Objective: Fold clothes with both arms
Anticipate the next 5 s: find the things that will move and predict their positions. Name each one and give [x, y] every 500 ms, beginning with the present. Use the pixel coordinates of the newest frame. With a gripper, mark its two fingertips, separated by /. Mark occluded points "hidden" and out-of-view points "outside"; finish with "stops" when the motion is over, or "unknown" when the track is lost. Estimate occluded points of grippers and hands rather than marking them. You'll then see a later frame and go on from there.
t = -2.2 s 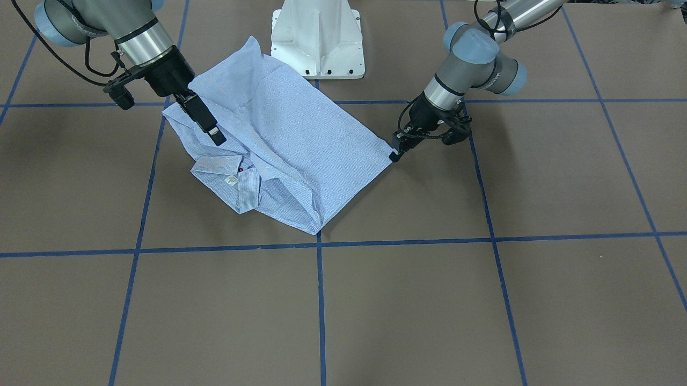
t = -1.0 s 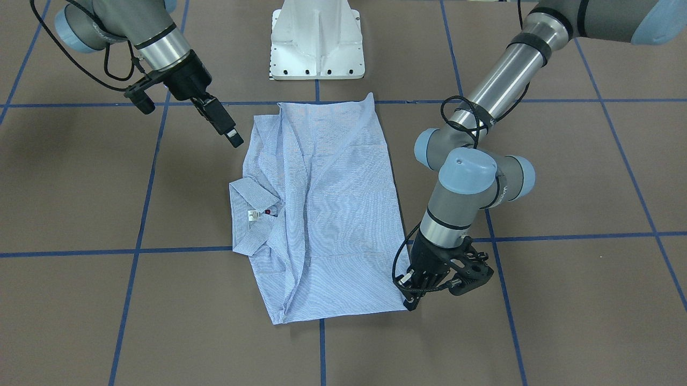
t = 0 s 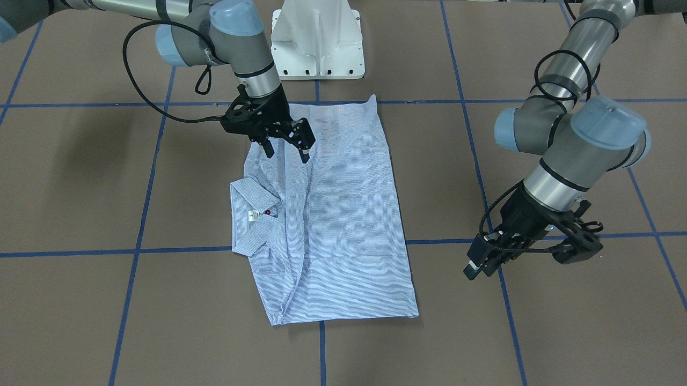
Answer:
robot's left gripper: [483, 274]/[466, 277] [495, 271]/[479, 273] [496, 270]/[479, 273] [497, 270]/[479, 273] [497, 270]/[479, 273] [499, 269]/[482, 272] [558, 263]/[540, 263] [580, 260]/[561, 260] stops
robot's right gripper: [305, 162]/[273, 157] [310, 145]/[273, 145] [303, 132]/[269, 134] [279, 135]/[244, 136] [230, 125]/[193, 126] [254, 137]/[216, 138] [294, 167]/[257, 169] [287, 187]/[251, 189] [230, 192]/[190, 196] [220, 191]/[177, 196] [261, 174]/[222, 169]

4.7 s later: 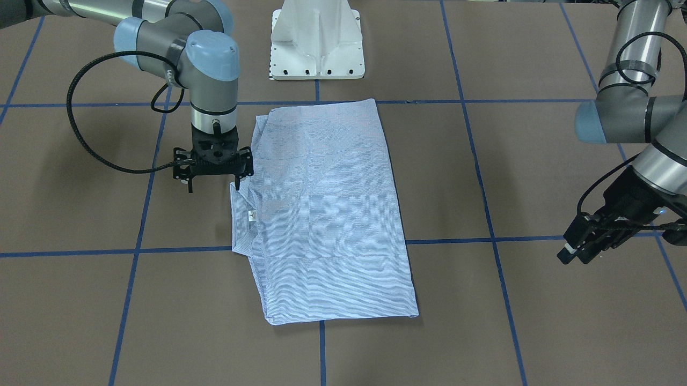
robot's left gripper: [580, 261]/[562, 260] [579, 261]/[560, 260] [580, 260]/[560, 259] [580, 260]/[559, 259] [579, 259]/[559, 259] [580, 260]/[559, 259] [580, 259]/[559, 259] [581, 259]/[560, 258] [580, 258]/[560, 257] [531, 217]/[514, 217] [440, 144]/[425, 145]
robot's right gripper: [235, 188]/[192, 191] [278, 158]/[244, 148] [289, 134]/[269, 119] [283, 128]/[269, 112] [280, 123]/[266, 107] [277, 123]/[264, 109] [275, 123]/[265, 112] [275, 121]/[272, 117] [276, 118]/[276, 117] [274, 113]/[274, 112] [272, 110]/[272, 109]

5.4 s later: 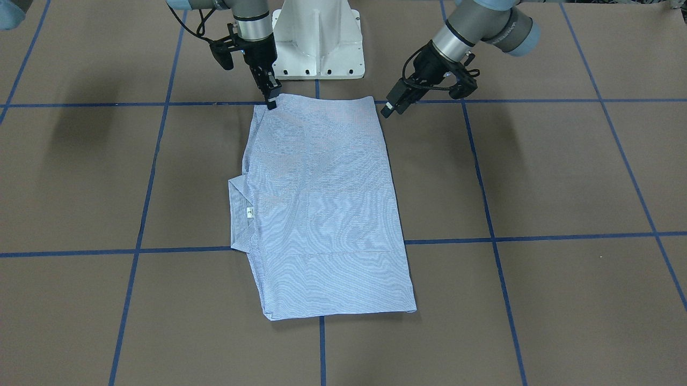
light blue striped shirt: [324, 211] [324, 211] [324, 211] [324, 211] [324, 210] [324, 209] [323, 195] [321, 180] [323, 190] [329, 205] [335, 220]
robot's left gripper: [395, 113]/[382, 116] [378, 109]/[366, 114] [373, 109]/[362, 114] [373, 108]/[362, 112] [373, 108]/[364, 111] [369, 107]/[366, 108] [368, 88]/[368, 88] [366, 60]/[365, 60] [370, 113]/[370, 113] [394, 158]/[394, 158] [408, 208]/[408, 209]
robot's right gripper: [272, 109]/[272, 109] [272, 109]/[272, 109] [273, 108]/[272, 108] [273, 108]/[273, 107] [274, 107]/[274, 107] [274, 107]/[274, 106] [275, 96]/[275, 96] [264, 78]/[264, 77] [270, 136]/[269, 135] [271, 190]/[271, 190] [286, 232]/[286, 231]

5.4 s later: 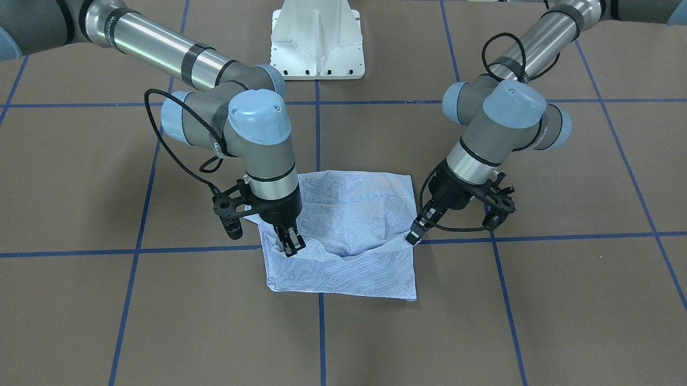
light blue striped shirt: [340, 233] [342, 249] [342, 257] stops
robot's left gripper: [410, 242]/[410, 242] [411, 278]/[410, 278] [412, 305]/[411, 306] [451, 315]/[436, 337] [476, 293]/[452, 308] [544, 261]/[510, 258] [669, 227]/[626, 212] outside outside outside outside
robot's right gripper: [291, 253]/[290, 253] [289, 267]/[289, 266] [283, 288]/[280, 282] [266, 318]/[247, 286] [245, 303]/[219, 276] [145, 287]/[108, 274] [2, 255]/outside outside outside outside outside

